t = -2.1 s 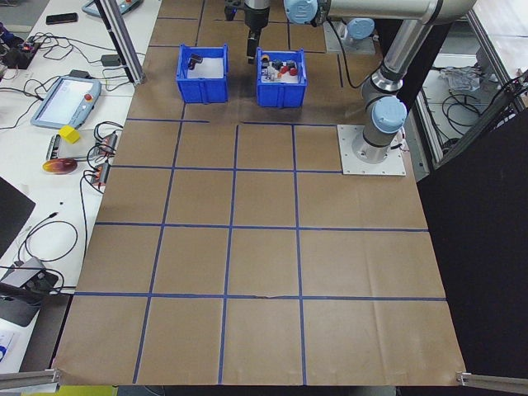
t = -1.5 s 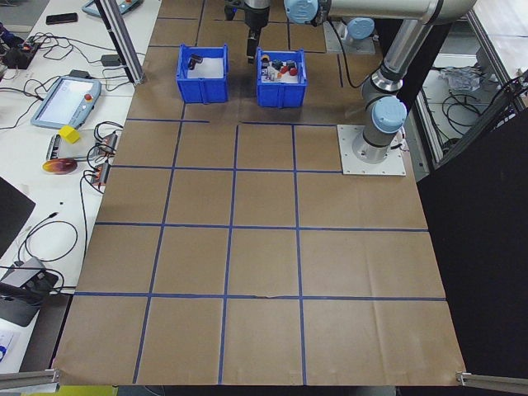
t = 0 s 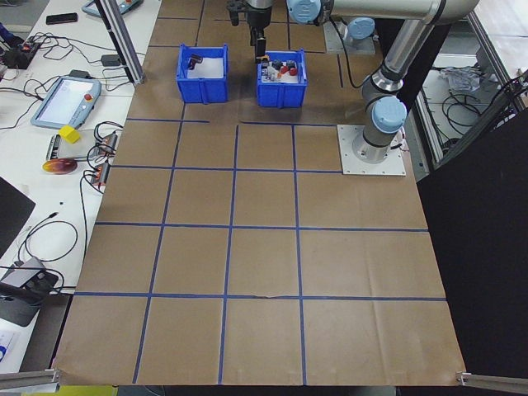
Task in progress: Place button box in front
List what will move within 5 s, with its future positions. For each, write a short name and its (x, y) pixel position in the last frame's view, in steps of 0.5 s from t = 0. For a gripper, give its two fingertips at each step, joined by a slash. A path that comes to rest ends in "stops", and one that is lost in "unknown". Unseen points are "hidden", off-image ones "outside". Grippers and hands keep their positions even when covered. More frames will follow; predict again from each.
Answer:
blue bin full of buttons: (281, 78) (281, 78) (281, 78) (281, 78) (281, 78) (281, 78) (281, 78) (279, 77) (277, 75) (257, 74) (233, 74)
nearly empty blue bin: (203, 73) (203, 73) (203, 73) (203, 73) (203, 73) (203, 73) (203, 73) (200, 63) (196, 53) (203, 39) (212, 25)
left gripper: outside outside outside (210, 21)/(232, 23) (210, 45)/(232, 45) (212, 57)/(233, 57) (215, 68)/(233, 67) (216, 56)/(228, 55) (216, 42)/(222, 42) outside outside
right gripper: (255, 49)/(259, 64) (264, 51)/(281, 59) (276, 53)/(299, 57) (290, 57)/(313, 59) (295, 65)/(317, 67) (295, 69)/(315, 70) (294, 73)/(312, 73) (296, 70)/(308, 70) (297, 67)/(304, 67) (279, 67)/(284, 67) (255, 66)/(259, 67)

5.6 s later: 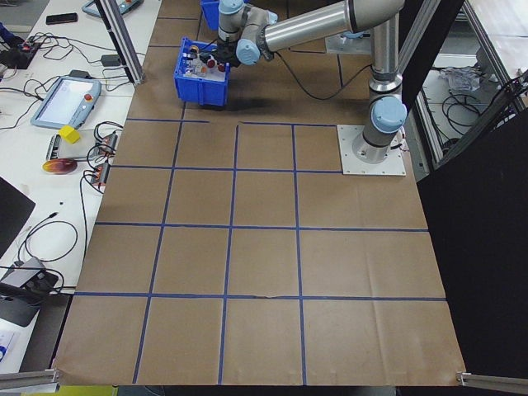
nearly empty blue bin: (223, 7) (235, 4) (243, 2) (244, 2) (250, 7) (255, 12) (261, 19) (268, 30) (274, 41) (276, 54) (278, 65)
left gripper: outside outside outside outside outside outside (280, 7)/(284, 7) (287, 18)/(291, 18) (293, 29)/(297, 29) (296, 42)/(301, 42) (297, 52)/(304, 53)
right gripper: (225, 66)/(230, 67) (224, 64)/(229, 65) (223, 64)/(229, 65) (223, 64)/(229, 65) (227, 57)/(236, 62) (231, 49)/(243, 59) (235, 45)/(248, 58) (241, 52)/(247, 61) (247, 58)/(246, 65) (253, 60)/(252, 67) (258, 63)/(257, 69)

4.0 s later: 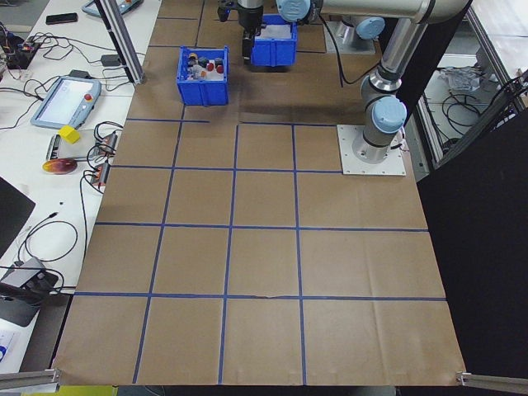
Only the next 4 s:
nearly empty blue bin: (274, 40) (276, 53) (278, 65) stops
left gripper: (293, 28)/(297, 28) (296, 41)/(300, 41) (298, 53)/(304, 53) (290, 50)/(304, 51) (284, 48)/(304, 50) outside outside outside outside
right gripper: (247, 58)/(246, 64) (253, 60)/(252, 67) (258, 63)/(257, 69) stops

